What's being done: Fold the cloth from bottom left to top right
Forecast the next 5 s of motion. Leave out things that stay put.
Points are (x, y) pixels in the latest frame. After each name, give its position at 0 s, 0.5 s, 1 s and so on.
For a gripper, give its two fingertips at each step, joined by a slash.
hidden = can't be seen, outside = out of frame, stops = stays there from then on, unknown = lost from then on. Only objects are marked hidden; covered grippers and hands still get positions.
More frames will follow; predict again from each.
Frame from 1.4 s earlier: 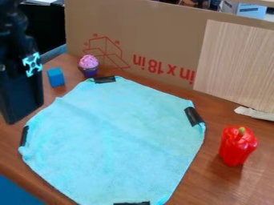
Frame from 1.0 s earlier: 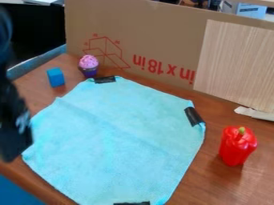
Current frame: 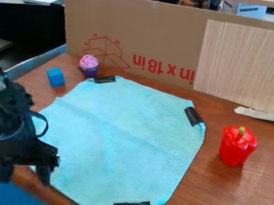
light blue cloth with black taped corners: (113, 141) (113, 141) (113, 141) (113, 141) (113, 141) (112, 141) (110, 142) (110, 142) (122, 140) (133, 137) (142, 133)
black robot gripper: (46, 184)/(3, 182) (48, 174)/(8, 174) (34, 150)/(0, 152) (34, 147)/(0, 150) (34, 144)/(0, 149) (34, 143)/(2, 148) (31, 145)/(13, 147) (38, 143)/(30, 144) (88, 125)/(79, 125) (133, 110)/(124, 111) (161, 109)/(152, 110)

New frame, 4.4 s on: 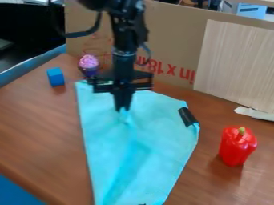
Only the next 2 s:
light blue cloth with black taped corners: (131, 138) (140, 134) (147, 132) (150, 133) (150, 133)
black robot gripper: (127, 110)/(119, 111) (155, 109)/(146, 110) (176, 112)/(167, 112) (185, 117)/(176, 118) (189, 118)/(176, 119)

